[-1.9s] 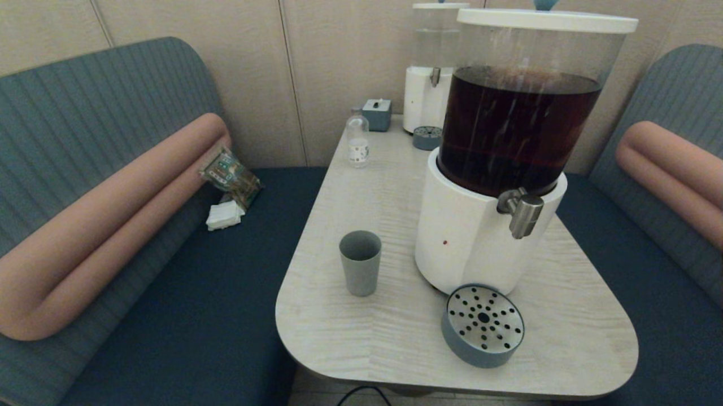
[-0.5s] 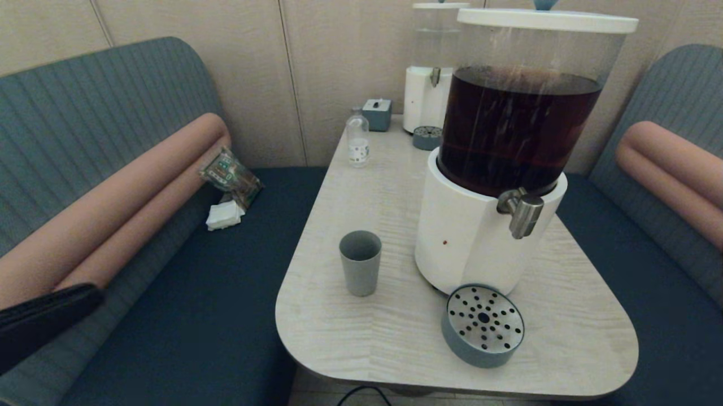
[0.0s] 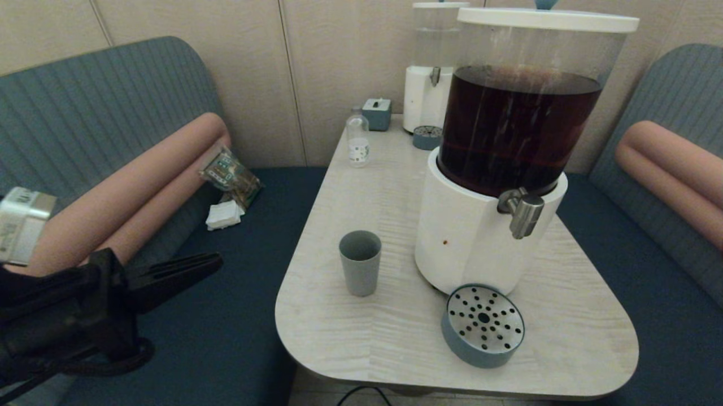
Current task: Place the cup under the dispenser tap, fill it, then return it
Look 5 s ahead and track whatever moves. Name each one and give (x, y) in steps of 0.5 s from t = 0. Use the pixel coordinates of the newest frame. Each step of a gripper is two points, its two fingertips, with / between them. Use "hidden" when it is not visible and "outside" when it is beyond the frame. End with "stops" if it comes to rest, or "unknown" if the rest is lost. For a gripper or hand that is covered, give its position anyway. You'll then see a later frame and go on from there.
robot's left gripper: (214, 254)/(215, 255) (255, 257)/(256, 258) (275, 257)/(277, 260) (279, 257)/(291, 278) (298, 242)/(314, 270) (318, 237)/(336, 267) (321, 241)/(340, 271) (322, 239)/(341, 269) (338, 239)/(357, 270) (345, 241)/(363, 272) (354, 232)/(372, 264)

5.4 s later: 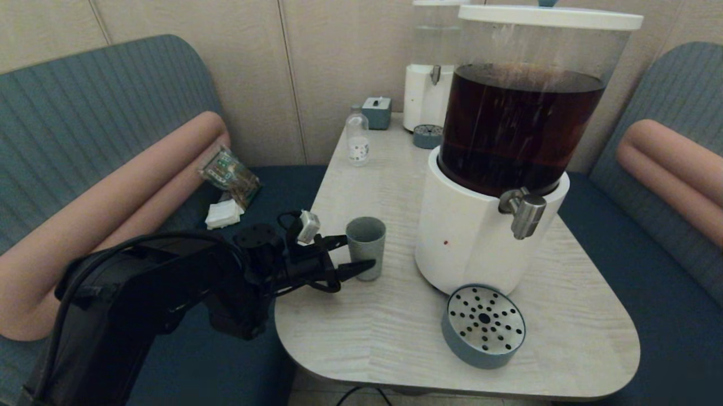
grey cup: (366, 248) (382, 253) (427, 265) (469, 276) (478, 279) (488, 282) (491, 285) stops
robot's left gripper: (359, 235)/(373, 258) (367, 236)/(380, 255) (428, 254)/(448, 286) (455, 261)/(477, 294) (468, 260)/(488, 290) (476, 267)/(496, 295) (476, 270)/(495, 298) (475, 271)/(495, 300) (471, 266)/(499, 307) (466, 271)/(498, 317) (457, 277)/(490, 327)

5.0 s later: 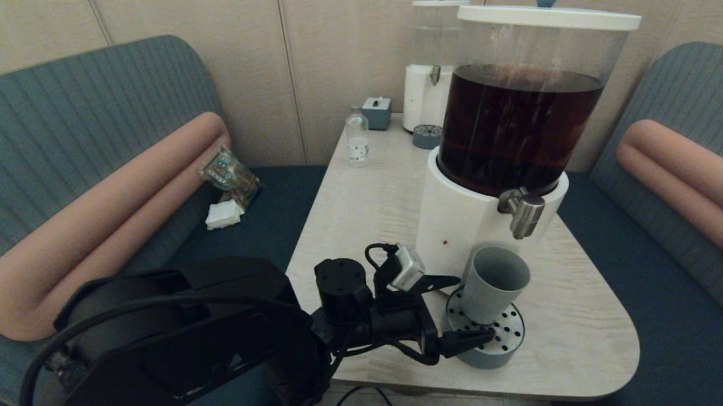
robot's left gripper: (457, 277)/(490, 327) (421, 276)/(455, 327) (346, 248)/(365, 272) (190, 161)/(191, 161) outside outside outside outside outside stops

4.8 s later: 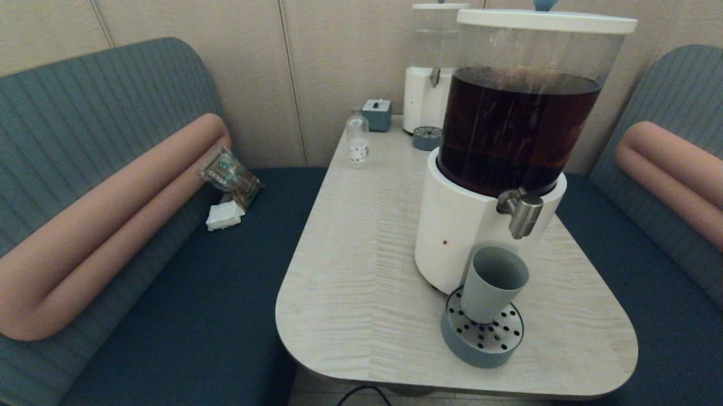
robot's right gripper: outside outside (646, 203)/(647, 203) (597, 183)/(598, 183) (568, 181)/(569, 181) (541, 184)/(542, 184) (535, 187)/(536, 187) (547, 185)/(548, 185) (545, 193)/(546, 193) (538, 192)/(539, 192) (528, 190)/(528, 190)

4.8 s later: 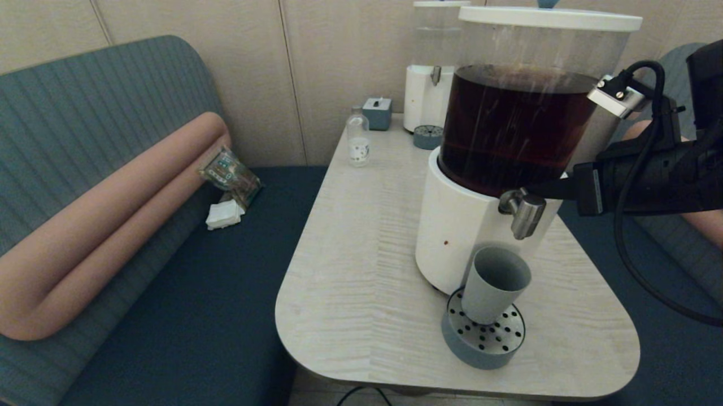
robot's right gripper: (532, 191)/(533, 191) (519, 190)/(520, 190) (513, 188)/(514, 187) (510, 189)/(511, 188) (509, 190)/(509, 190) (515, 161)/(516, 161) (559, 166)/(560, 166) (719, 222)/(720, 222) outside outside outside

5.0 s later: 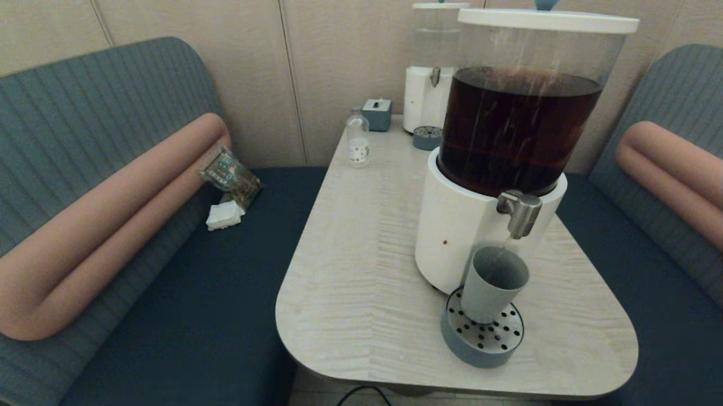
robot's left gripper: outside outside outside outside outside outside (76, 241)/(77, 243) (210, 184)/(211, 186) (298, 137)/(299, 138) (371, 160)/(371, 162) (469, 184)/(469, 186)

